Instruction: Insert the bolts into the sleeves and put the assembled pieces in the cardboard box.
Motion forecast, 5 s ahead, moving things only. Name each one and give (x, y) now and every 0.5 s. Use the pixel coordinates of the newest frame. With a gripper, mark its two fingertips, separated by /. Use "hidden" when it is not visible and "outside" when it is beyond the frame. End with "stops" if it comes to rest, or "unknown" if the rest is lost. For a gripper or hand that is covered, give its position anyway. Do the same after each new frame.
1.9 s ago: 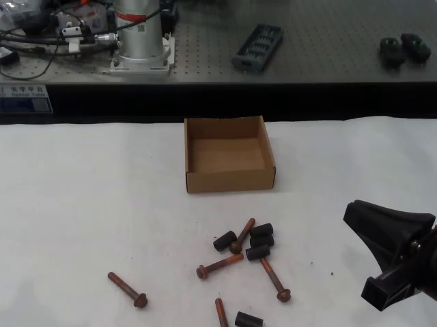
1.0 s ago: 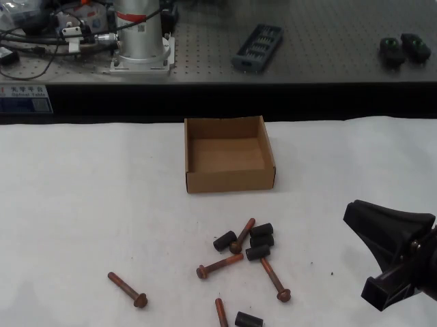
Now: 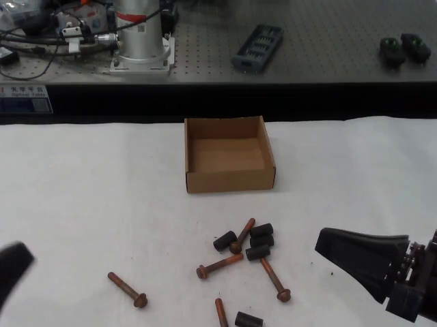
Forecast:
left gripper: (29, 251)/(24, 248) (62, 285)/(58, 281) (42, 243)/(38, 238) (86, 202)/(86, 192) (87, 263)/(112, 227) (80, 295)/(119, 257) (74, 307)/(117, 276) (69, 314)/(115, 289) (72, 319)/(118, 296) (77, 324)/(123, 303) (89, 326)/(125, 303)
right gripper: (318, 241)/(322, 236) (318, 242)/(322, 237) (315, 198)/(320, 192) (363, 212)/(367, 207) (366, 237)/(371, 231) (369, 251)/(374, 246) (368, 251)/(373, 246) (366, 289)/(372, 285) (366, 299)/(371, 295) stops

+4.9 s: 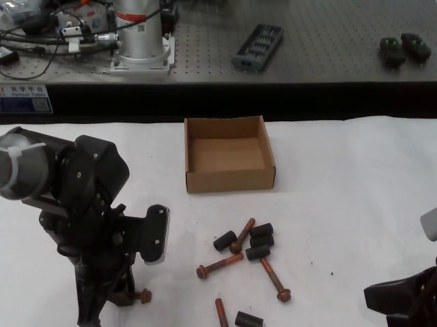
rusty flange bolt: (128, 295) (128, 296) (128, 297) (180, 224) (172, 147) (137, 125) (89, 92) (46, 63) (32, 55) (35, 56) (52, 65)
left gripper: (89, 326)/(125, 302) (92, 326)/(125, 307) (105, 326)/(130, 305) (193, 233)/(184, 223) (178, 156)/(179, 141) (146, 123)/(141, 117) (94, 85)/(89, 81) (49, 53)/(45, 50) (36, 45)/(33, 43) (40, 47)/(36, 44) (58, 56)/(54, 53)
right gripper: (366, 299)/(371, 295) (364, 292)/(369, 287) (363, 290)/(368, 285) (359, 279)/(365, 273) (307, 283)/(313, 275) (281, 326)/(281, 326) (263, 326)/(264, 326) (248, 326)/(250, 325) (246, 326)/(249, 325) (246, 326)/(249, 324) (247, 326)/(250, 321)

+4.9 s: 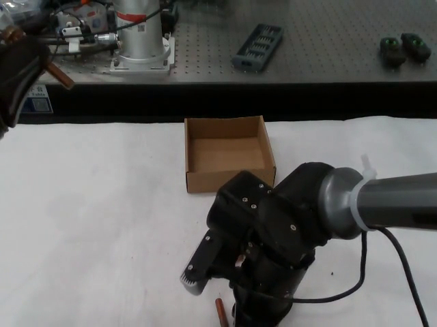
rusty flange bolt: (38, 57) (111, 98) (184, 138) (232, 171) (240, 189) (244, 201) (245, 201) (246, 198) (256, 202) (264, 204) (264, 204)
black cylindrical sleeve: hidden hidden hidden (271, 278) (273, 257) (267, 260) (265, 257) (264, 252) stops
left gripper: (44, 48)/(39, 45) (118, 88)/(112, 85) (191, 128)/(186, 126) (240, 162)/(235, 159) (250, 183)/(245, 180) (255, 195)/(249, 192) (255, 195)/(250, 192) (257, 191)/(251, 188) (266, 193)/(261, 191) (275, 196)/(269, 193) (275, 196)/(269, 193)
right gripper: (246, 326)/(249, 323) (250, 320)/(254, 314) (254, 313)/(260, 305) (261, 291)/(267, 282) (264, 267)/(269, 258) (259, 271)/(263, 262) (258, 268)/(262, 259) (257, 264)/(261, 254) stops

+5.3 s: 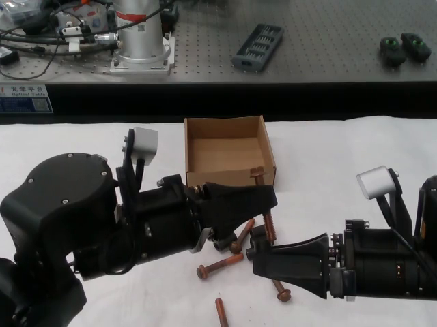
rusty flange bolt: (264, 204) (234, 182) (240, 183) (245, 191) (253, 201) (262, 212) (262, 211) (260, 207) (259, 205) (259, 206) (256, 212)
left gripper: (275, 196)/(270, 193) (243, 174)/(238, 172) (250, 176)/(244, 174) (255, 183)/(250, 181) (264, 193)/(258, 191) (273, 204)/(268, 202) (273, 203)/(268, 200) (271, 198)/(266, 195) (270, 196)/(265, 193) (269, 197)/(264, 194) (266, 203)/(260, 200)

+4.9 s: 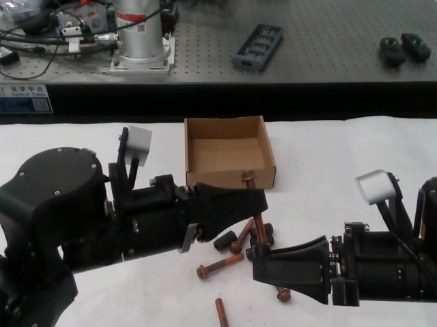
rusty flange bolt: (256, 208) (257, 224) (257, 232) (257, 224) (253, 194) (249, 174) (250, 181) (253, 149) (232, 120) (226, 119) (230, 148)
black cylindrical sleeve: (262, 259) (260, 258) (259, 258) (258, 246) (254, 218) (250, 194) (250, 183) (253, 140) (231, 111) (226, 115) (230, 151)
left gripper: (266, 200)/(260, 197) (267, 217)/(262, 214) (267, 229)/(262, 225) (275, 223)/(261, 215) (254, 180)/(233, 168) (242, 169)/(224, 156) (240, 175)/(222, 163) (231, 202)/(211, 193) (215, 189)/(193, 181) (202, 204)/(183, 200) (201, 206)/(181, 200)
right gripper: (254, 270)/(258, 260) (252, 268)/(256, 259) (251, 268)/(255, 259) (250, 255)/(254, 247) (245, 228)/(249, 219) (240, 205)/(245, 196) (239, 195)/(244, 186) (242, 151)/(246, 143) (222, 119)/(226, 112) (217, 120)/(222, 107) (230, 139)/(233, 113)

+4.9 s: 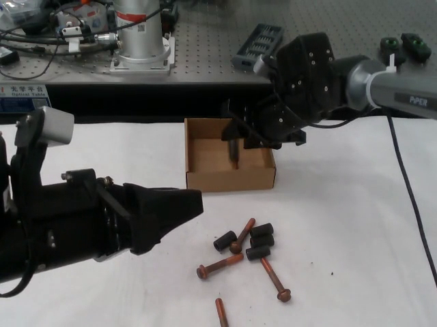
rusty flange bolt: (234, 146) (216, 155) (198, 163) stops
black cylindrical sleeve: (234, 150) (215, 155) (197, 161) stops
left gripper: (201, 202)/(182, 198) (202, 223)/(180, 211) (202, 244)/(178, 223) (193, 285)/(180, 275) (183, 326)/(181, 326) (188, 277)/(194, 242) (127, 183)/(131, 155) (92, 148)/(97, 121) (84, 144)/(90, 115) stops
right gripper: (223, 135)/(225, 109) (258, 155)/(264, 131) (294, 174)/(302, 154) (287, 205)/(305, 182) (280, 236)/(309, 209) (266, 274)/(287, 251) (226, 305)/(247, 279) (187, 316)/(217, 315) (179, 323)/(218, 325) (186, 326)/(223, 326) (203, 326)/(225, 326)

